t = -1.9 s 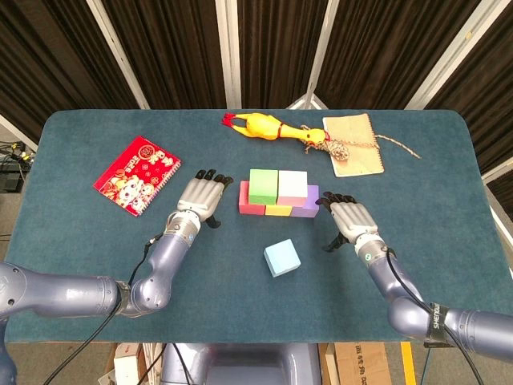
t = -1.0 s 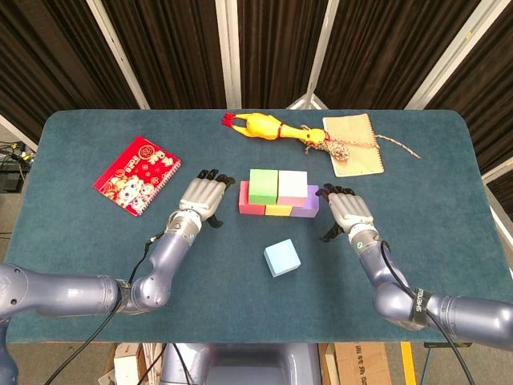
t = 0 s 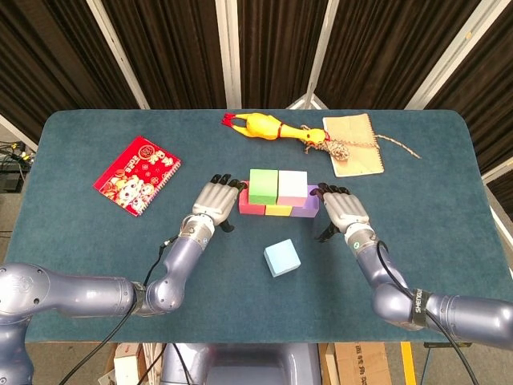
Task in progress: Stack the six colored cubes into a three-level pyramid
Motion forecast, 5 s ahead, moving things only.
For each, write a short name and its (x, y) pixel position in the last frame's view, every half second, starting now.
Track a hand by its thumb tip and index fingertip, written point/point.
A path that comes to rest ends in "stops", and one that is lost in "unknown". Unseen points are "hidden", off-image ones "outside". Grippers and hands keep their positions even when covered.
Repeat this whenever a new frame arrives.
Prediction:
left robot hand: (233, 228)/(247, 185) (236, 229)/(248, 186) (237, 229)/(250, 187) (236, 228)/(249, 186) (229, 222)/(243, 180) (209, 204)/(222, 158) (157, 196)/(165, 144) (81, 222)/(79, 167) (42, 244)/(29, 192) (36, 243)/(17, 195) (34, 241)/(14, 194)
right robot hand: (317, 238)/(310, 192) (316, 238)/(309, 192) (313, 240)/(308, 193) (314, 237)/(308, 191) (321, 234)/(317, 188) (351, 227)/(353, 179) (385, 232)/(389, 182) (390, 268)/(387, 216) (381, 291)/(370, 239) (350, 295)/(331, 245) (324, 286)/(302, 237)

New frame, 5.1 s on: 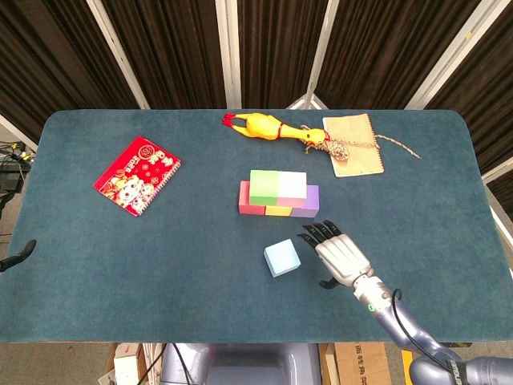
light blue cube: (282, 257) (282, 257) (282, 257) (282, 257) (282, 257) (282, 257) (283, 256) (327, 236) (354, 207) (330, 177) (293, 170)
left robot hand: (34, 241)/(14, 193) (30, 236)/(5, 190) (27, 235)/(2, 190) (30, 234)/(5, 189) (30, 235)/(5, 190) (30, 234)/(4, 189) (28, 234)/(2, 189) (27, 234)/(0, 189) (22, 232)/(0, 188) (16, 232)/(0, 188) (14, 233)/(0, 189)
right robot hand: (320, 283)/(297, 235) (285, 283)/(261, 238) (289, 276)/(268, 235) (282, 273)/(267, 240) (284, 272)/(269, 240) (285, 272)/(271, 241) (285, 270)/(273, 238) (329, 253)/(320, 218) (355, 225)/(349, 188) (329, 193)/(325, 154) (289, 183)/(287, 146)

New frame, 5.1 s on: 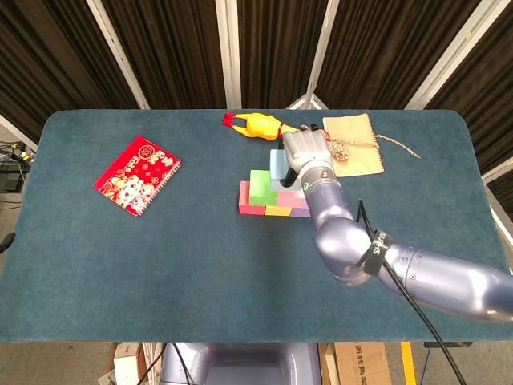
right robot hand: (281, 182)/(280, 146) (276, 182)/(273, 146) (275, 183)/(272, 148) (273, 186)/(271, 151) stops

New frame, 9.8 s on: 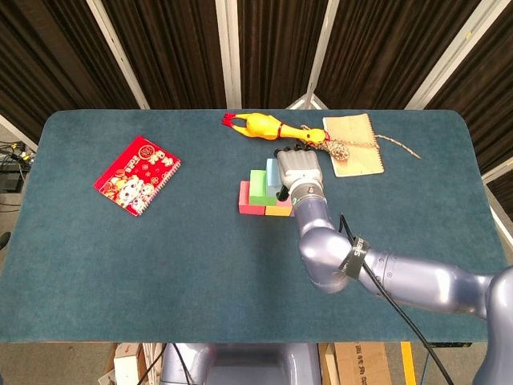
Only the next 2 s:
left robot hand: (9, 233)/(0, 188) (12, 232)/(0, 188) (24, 238)/(0, 192) (27, 252)/(0, 205) (20, 257)/(0, 212)
right robot hand: (277, 195)/(275, 153) (273, 198)/(269, 147) (313, 203)/(305, 140) (403, 237)/(409, 178) (442, 282)/(457, 232)

